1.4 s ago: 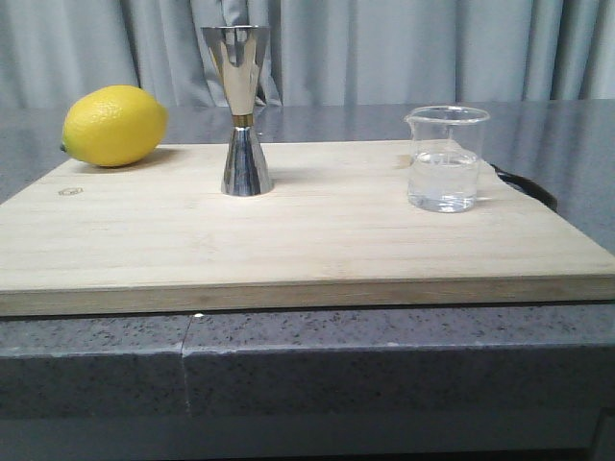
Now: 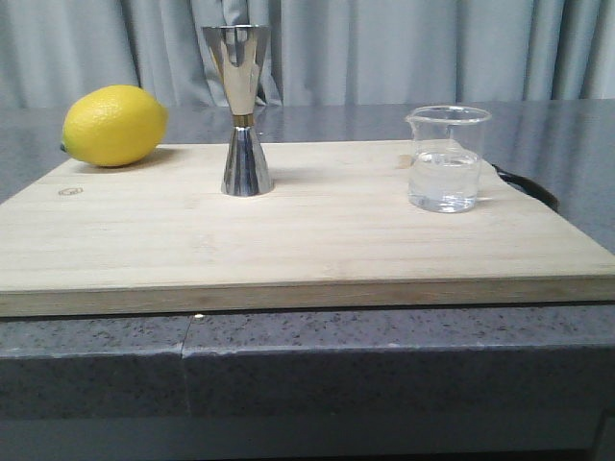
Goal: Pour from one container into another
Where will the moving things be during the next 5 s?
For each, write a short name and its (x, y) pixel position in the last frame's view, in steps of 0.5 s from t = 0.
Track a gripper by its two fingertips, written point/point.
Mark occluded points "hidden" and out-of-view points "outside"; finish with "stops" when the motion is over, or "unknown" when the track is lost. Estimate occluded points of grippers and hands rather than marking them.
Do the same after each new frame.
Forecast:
robot's left gripper: outside outside outside outside outside outside (50, 56)/(79, 48) (191, 110)/(207, 110) (263, 107)/(277, 115) stops
robot's right gripper: outside outside outside outside outside outside outside outside (508, 8)/(588, 10) (417, 96)/(489, 90) (397, 146)/(465, 137)

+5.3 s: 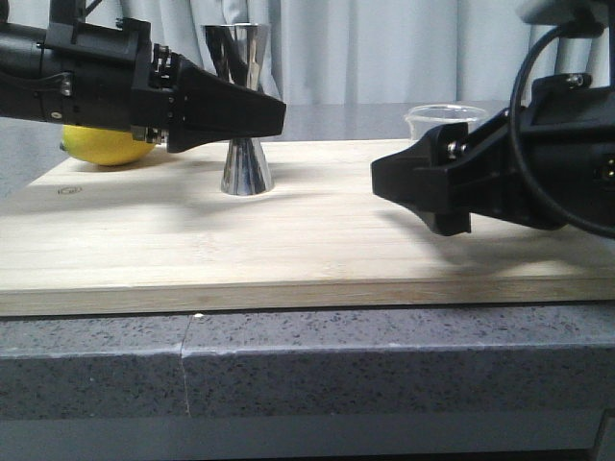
steel jigger: (241, 110) (241, 110) (241, 110) (242, 110) (246, 96) (262, 73) (280, 66) stops
small glass beaker: (446, 158) (434, 142) (422, 126) (413, 112) (406, 74) (402, 27) hidden hidden hidden hidden hidden
robot's left gripper: (266, 109)/(280, 117) (266, 109)/(280, 117) (266, 109)/(280, 117) (268, 111)/(276, 115) (272, 101)/(277, 103) (311, 67)/(317, 68) stops
robot's right gripper: (377, 173)/(441, 158) (388, 172)/(432, 161) (385, 145)/(430, 137) (380, 130)/(424, 123) (371, 89)/(415, 83) outside outside outside outside outside outside

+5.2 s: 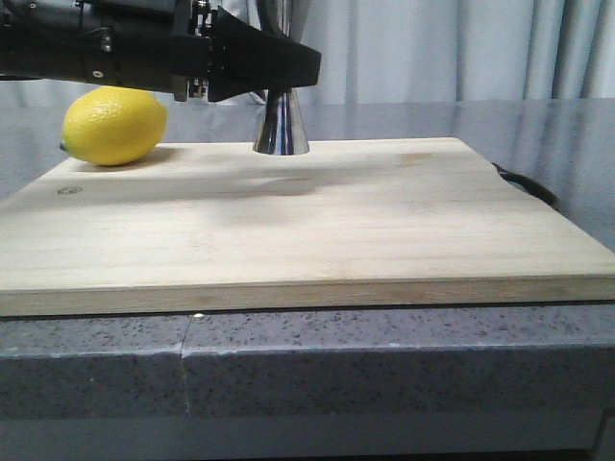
small glass beaker: hidden hidden hidden hidden hidden hidden hidden hidden hidden (486, 22) (444, 82)
robot's right gripper: outside outside outside outside outside outside outside outside outside (437, 38)/(487, 31) (407, 102)/(452, 98)

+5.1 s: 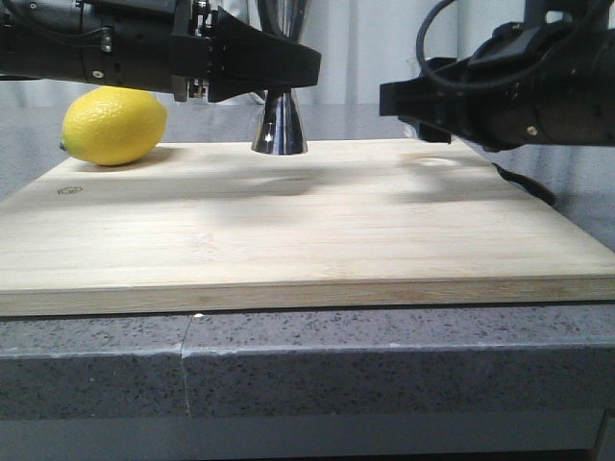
steel jigger: (281, 68) (281, 68) (281, 68) (281, 68) (281, 68) (277, 69) (262, 80) (257, 104) (257, 107) (256, 107) (251, 110)
small glass beaker: (433, 98) (422, 119) (416, 128) stops
robot's left gripper: (313, 68)/(318, 68) (313, 68)/(318, 68) (313, 68)/(318, 68) (313, 68)/(318, 68) (313, 68)/(318, 68) (313, 69)/(318, 70) (294, 80)/(298, 83) (288, 110)/(293, 115) (288, 111)/(293, 116) (288, 110)/(293, 116) (282, 107)/(296, 116)
robot's right gripper: (401, 110)/(445, 107) (377, 135)/(419, 131) (372, 142)/(427, 135) (400, 152)/(467, 142) (511, 112)/(581, 91) (547, 70)/outside (550, 71)/outside (549, 65)/outside stops

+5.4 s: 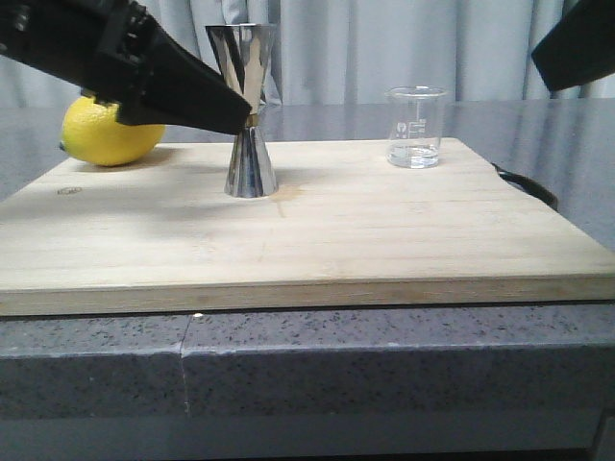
robot's left gripper: (229, 96)/(242, 113) (13, 6)/(32, 24) outside stops
robot's right gripper: (550, 64)/outside outside outside outside stops

